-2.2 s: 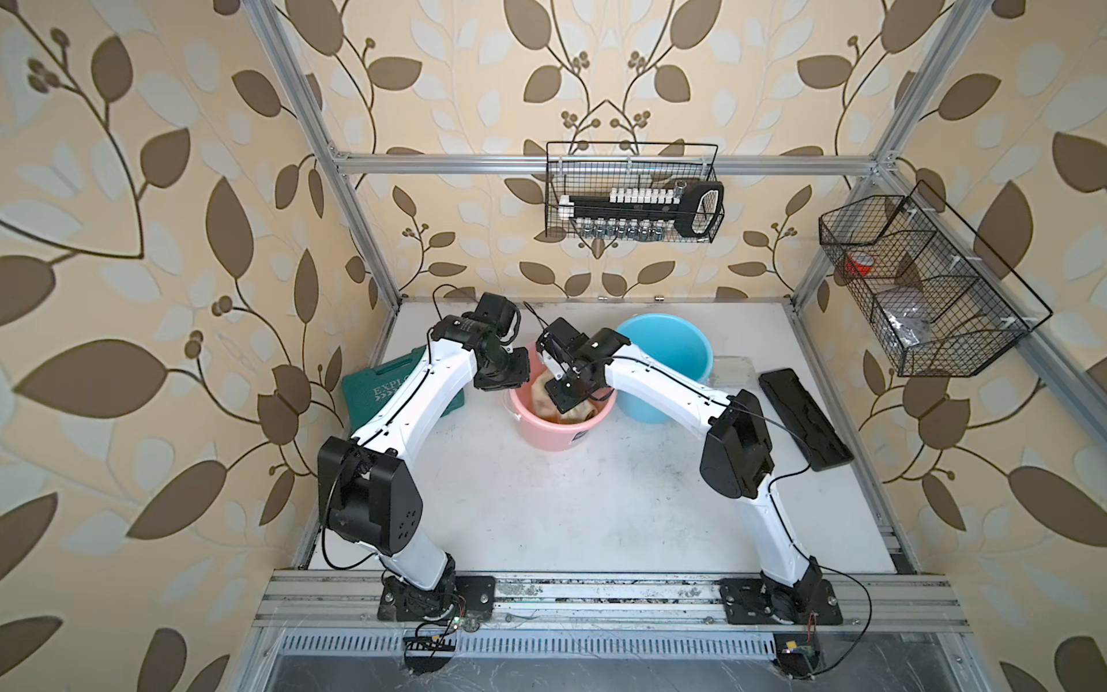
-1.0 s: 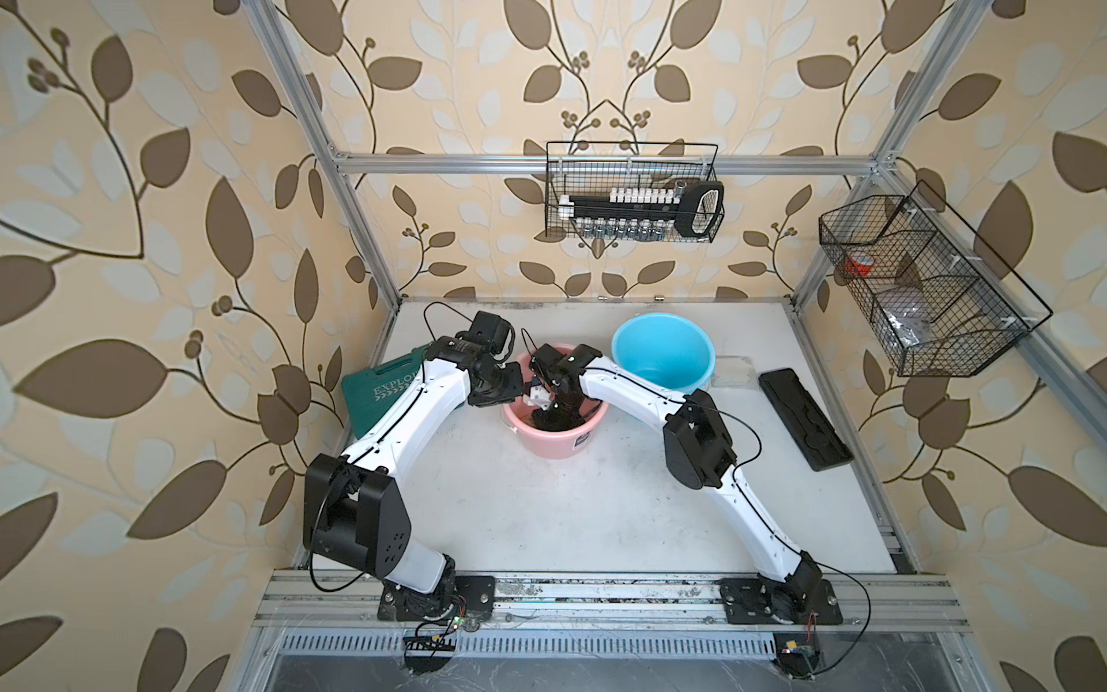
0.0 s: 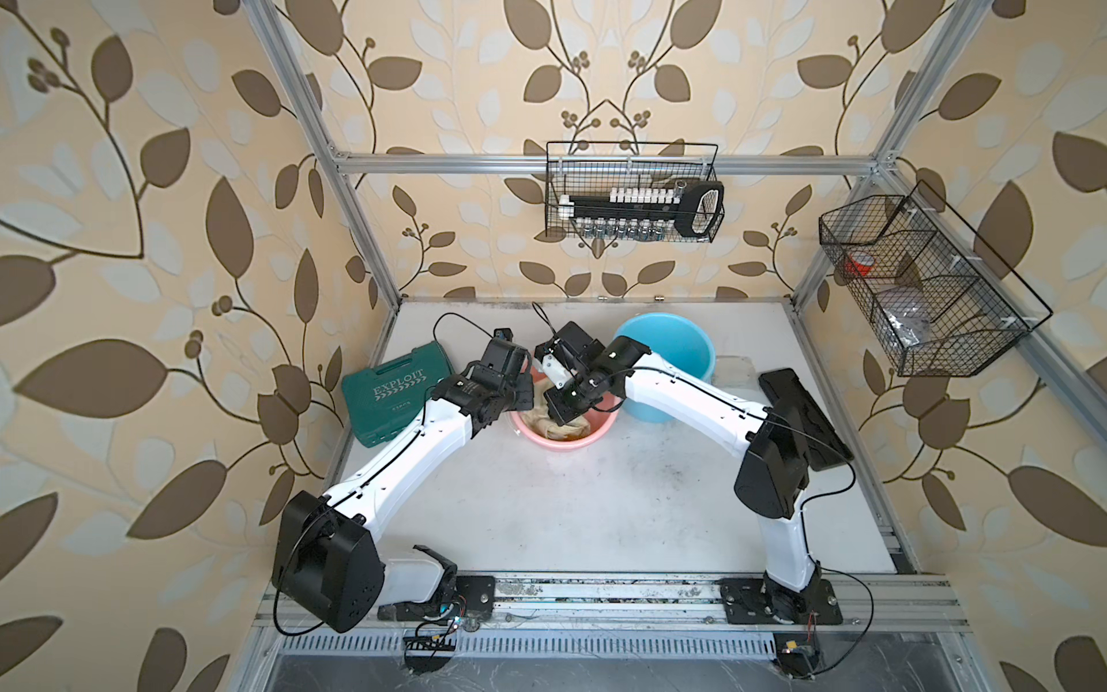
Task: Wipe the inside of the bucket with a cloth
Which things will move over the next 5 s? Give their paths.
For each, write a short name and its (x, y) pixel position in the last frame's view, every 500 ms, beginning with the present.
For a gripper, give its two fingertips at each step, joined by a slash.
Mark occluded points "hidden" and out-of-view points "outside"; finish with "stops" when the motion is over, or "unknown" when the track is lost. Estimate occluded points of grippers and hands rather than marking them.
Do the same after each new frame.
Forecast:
robot's left gripper: (514, 389)/(519, 388) (513, 392)/(518, 392) (514, 389)/(519, 388) (510, 386)/(515, 385) (517, 393)/(523, 392) (522, 397)/(528, 395) (523, 394)/(528, 393) (522, 396)/(527, 394) (526, 403)/(532, 401) (522, 411)/(527, 409) (517, 415)/(523, 413)
robot's right gripper: (552, 414)/(554, 413) (578, 412)/(580, 410) (574, 415)/(576, 414) (526, 428)/(528, 428) (547, 402)/(549, 402) (586, 405)/(587, 404) (582, 408)/(584, 407) (553, 413)/(554, 413) (543, 425)/(545, 425) (567, 408)/(569, 407) (558, 409)/(560, 408)

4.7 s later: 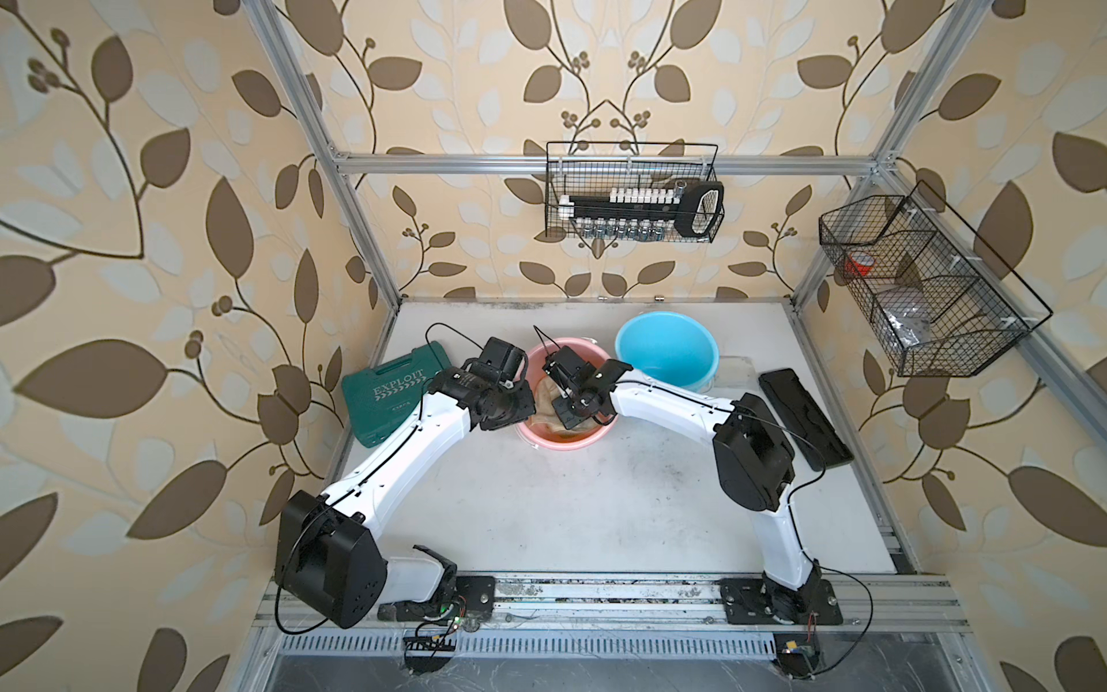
pale yellow cloth: (560, 410) (559, 422) (556, 415) (554, 409) (544, 411) (537, 410) (535, 403) (536, 397) (534, 395) (528, 384) (566, 368)
robot's right gripper: (570, 409)/(572, 408) (563, 401)/(565, 400) (570, 392)/(572, 391) (565, 396)/(567, 395) (528, 414)/(530, 414) (521, 419)/(522, 419) (517, 404)/(519, 404) (525, 384)/(526, 385) (517, 402)/(519, 402) (539, 371)/(541, 370) (583, 361)/(585, 361)

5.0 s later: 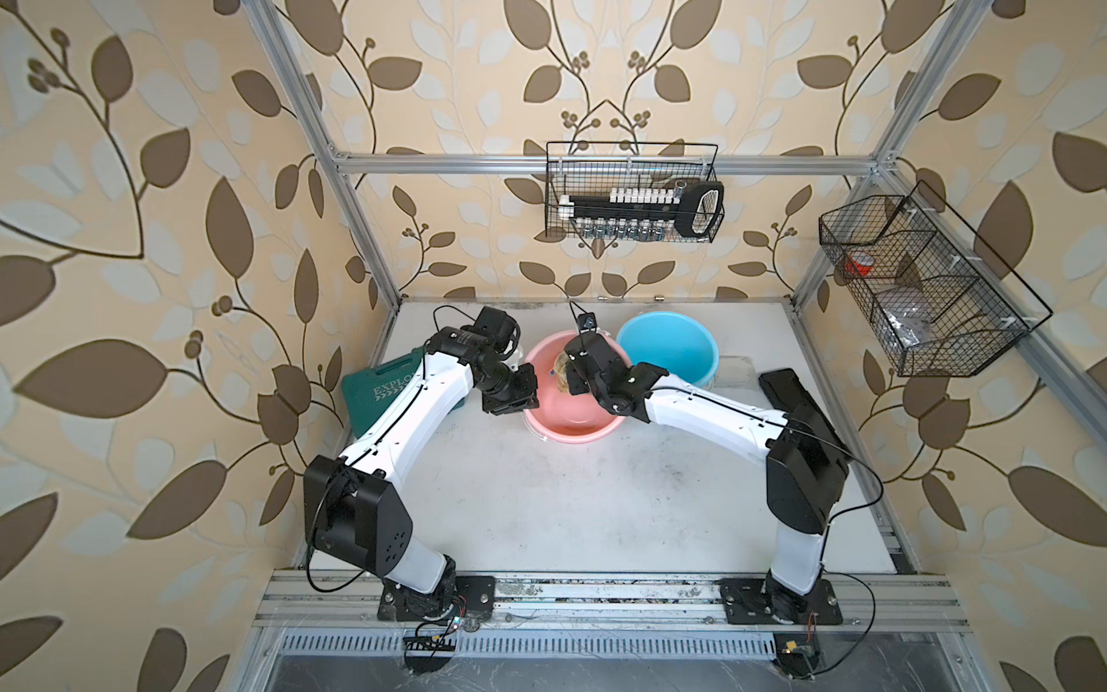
pink bucket: (573, 388) (565, 386) (556, 391) (550, 399) (548, 395) (548, 389) (553, 386) (563, 386) (554, 376) (545, 370) (538, 379)
pale yellow cloth: (566, 368) (554, 367) (535, 380) (525, 404) (534, 409) (551, 393) (561, 376) (546, 387) (557, 378) (569, 368) (571, 362)
robot's left gripper: (529, 407)/(534, 405) (526, 405)/(531, 403) (510, 410)/(516, 408) (504, 418)/(509, 416) (496, 409)/(502, 408) (499, 399)/(505, 398) (506, 401)/(511, 400) (517, 406)/(523, 405) (505, 394)/(511, 393) (498, 386)/(504, 385) (488, 397)/(494, 396)
robot's right gripper: (583, 361)/(585, 361) (575, 359)/(577, 359) (527, 365)/(529, 365) (506, 402)/(508, 402) (536, 439)/(538, 438) (577, 416)/(579, 414) (572, 367)/(574, 365) (532, 371)/(534, 371) (571, 340)/(573, 339) (593, 366)/(595, 365) (591, 319)/(594, 318)

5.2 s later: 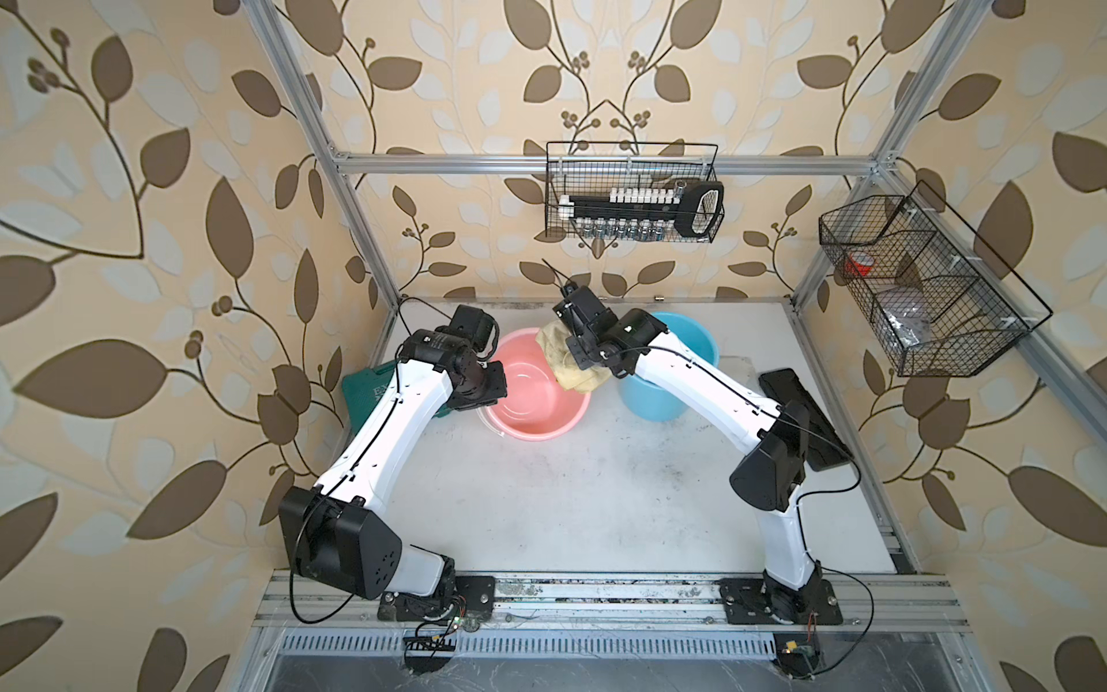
pink bucket: (534, 384) (534, 383) (539, 381) (543, 379) (558, 374) (567, 381) stops
pale yellow cloth: (571, 358) (560, 398) (518, 416) (549, 370) (560, 384) (567, 400) (551, 399) (554, 396) (543, 397) (541, 405) (552, 398)
robot's left gripper: (487, 398)/(493, 397) (492, 394)/(498, 392) (493, 395)/(499, 394) (498, 393)/(503, 391) (513, 391)/(518, 389) (524, 400)/(529, 398) (521, 406)/(526, 404) (526, 397)/(531, 395) stops
robot's right gripper: (591, 339)/(594, 338) (587, 398)/(589, 397) (516, 424)/(518, 424) (562, 370)/(564, 369) (561, 374)/(562, 372) (566, 363)/(568, 362) (567, 372)/(569, 370) (581, 380)/(583, 379) (553, 403)/(554, 402) (551, 417)/(553, 416) (567, 387)/(569, 386)

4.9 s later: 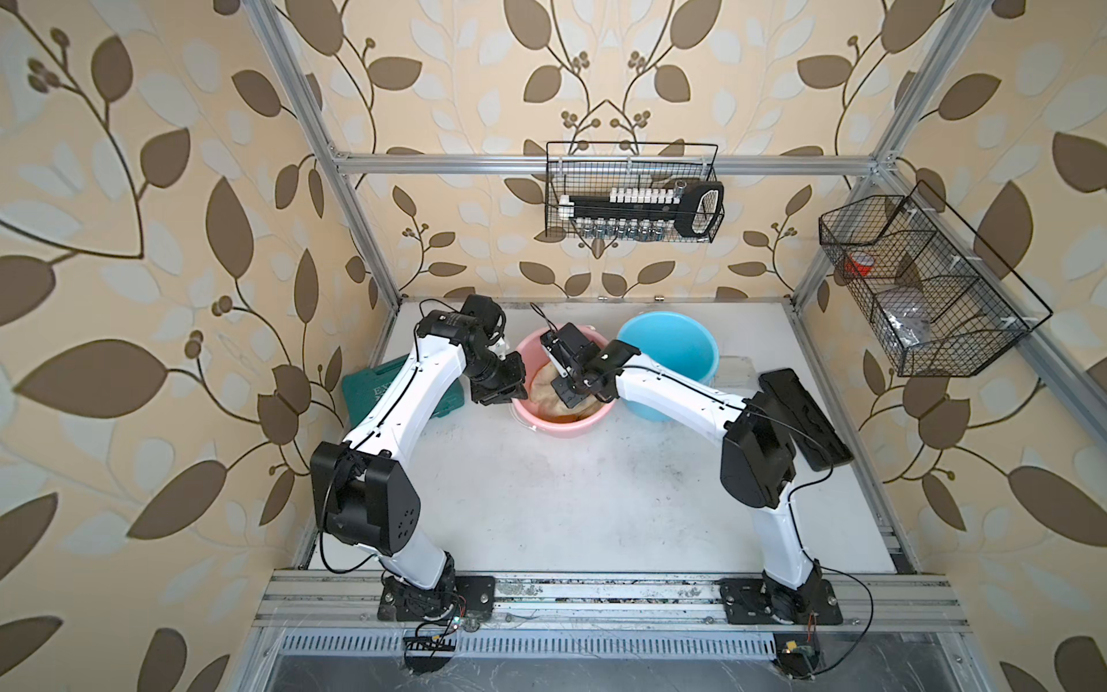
pink bucket: (566, 381) (559, 382) (557, 398) (555, 386) (554, 379) (557, 382) (555, 399) (552, 404) (553, 393) (558, 383) (552, 397)
pale yellow cloth: (555, 396) (541, 403) (536, 413) (549, 407) (559, 404) (559, 409) (544, 423) (538, 418) (546, 411) (551, 402) (540, 411)
robot's right gripper: (570, 384)/(571, 383) (547, 407)/(549, 406) (528, 432)/(529, 431) (564, 389)/(565, 388) (579, 387)/(580, 386) (576, 404)/(578, 403) (548, 446)/(549, 445) (545, 427)/(546, 426) (559, 414)/(561, 413) (577, 409)/(578, 408) (548, 441)/(550, 440)

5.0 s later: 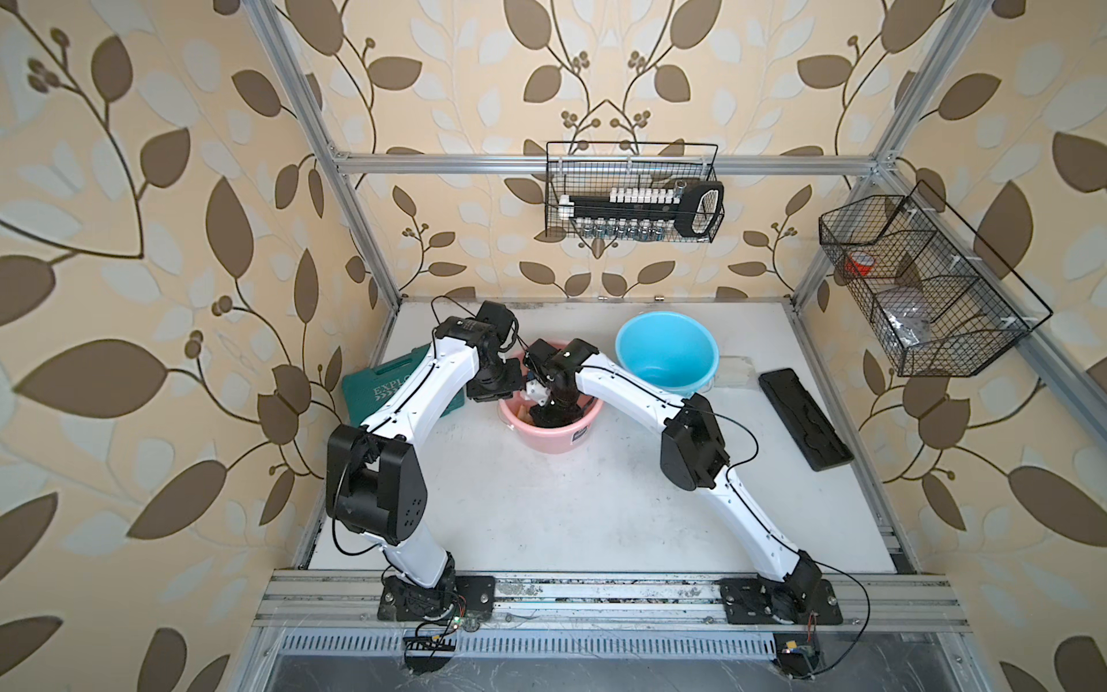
pale yellow cloth: (540, 412) (524, 409) (536, 409) (568, 411) (560, 421) (558, 424) (577, 418) (598, 393) (564, 406) (560, 406) (572, 396)
robot's left gripper: (501, 396)/(507, 395) (490, 394)/(496, 392) (492, 391)/(498, 391) (505, 380)/(511, 380) (504, 388)/(510, 388) (496, 394)/(502, 394) (496, 393)/(502, 393) (499, 390)/(505, 390) (517, 402)/(523, 402) (521, 406)/(527, 406) (524, 396)/(529, 395)
robot's right gripper: (543, 441)/(545, 440) (506, 414)/(508, 413) (543, 433)/(545, 433) (590, 393)/(592, 392) (573, 427)/(575, 426) (527, 439)/(529, 439) (579, 426)/(581, 425) (593, 363)/(595, 362) (553, 368)/(555, 367) (549, 391)/(551, 390) (576, 373)/(578, 372)

